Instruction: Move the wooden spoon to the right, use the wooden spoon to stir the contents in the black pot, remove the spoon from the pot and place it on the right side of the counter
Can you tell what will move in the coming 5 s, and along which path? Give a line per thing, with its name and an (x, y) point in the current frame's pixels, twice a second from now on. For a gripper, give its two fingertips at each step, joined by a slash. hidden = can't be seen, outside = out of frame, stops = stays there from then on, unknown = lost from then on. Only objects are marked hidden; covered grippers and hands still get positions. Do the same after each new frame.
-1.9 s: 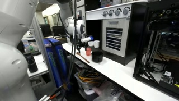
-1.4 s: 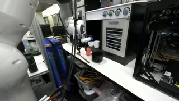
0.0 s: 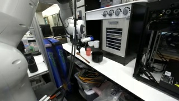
gripper: (85, 50)/(80, 53) (85, 50)/(80, 53) (85, 50)/(80, 53) (85, 50)/(80, 53) (85, 50)/(80, 53) (85, 50)/(80, 53) (85, 51)/(80, 53) (84, 54)/(78, 56) (83, 53)/(78, 55) (83, 54)/(78, 56) (83, 55)/(78, 57)

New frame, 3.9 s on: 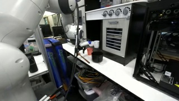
wooden spoon: (83, 57) (83, 57) (83, 57) (83, 57) (83, 57) (83, 57) (83, 57) (83, 57) (83, 57) (81, 54) (81, 49)
gripper: (83, 53)/(78, 55) (83, 54)/(78, 56) (83, 54)/(78, 56) (84, 55)/(78, 57) (84, 55)/(79, 57) (84, 56)/(79, 58) (85, 56)/(80, 58) (84, 57)/(81, 58) (83, 57)/(82, 57) (80, 54)/(80, 54) (81, 48)/(80, 48)

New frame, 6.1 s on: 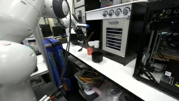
wooden spoon: (86, 42) (86, 42) (87, 42) (87, 42) (90, 36) (93, 32) (93, 32) (95, 30) (98, 31) (99, 33) (99, 37)
gripper: (86, 44)/(85, 44) (87, 43)/(86, 43) (87, 43)/(86, 44) (87, 43)/(86, 44) (91, 38)/(90, 39) (94, 33)/(93, 33) (93, 34)/(92, 34) (95, 31)/(95, 31) (99, 32)/(98, 32) (100, 35)/(99, 34) (100, 38)/(99, 38)

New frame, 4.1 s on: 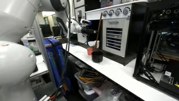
wooden spoon: (98, 31) (99, 34) (99, 38) (99, 41) (100, 43) (100, 44) (100, 45) (100, 45) (99, 46) (100, 46) (101, 45)
gripper: (99, 33)/(98, 33) (100, 35)/(99, 35) (99, 39)/(99, 39) (99, 42)/(99, 42) (100, 43)/(99, 44) (101, 46)/(100, 46) (100, 47)/(100, 47) (98, 47)/(98, 47) (98, 47)/(98, 47) (101, 47)/(100, 47) (101, 47)/(101, 47)

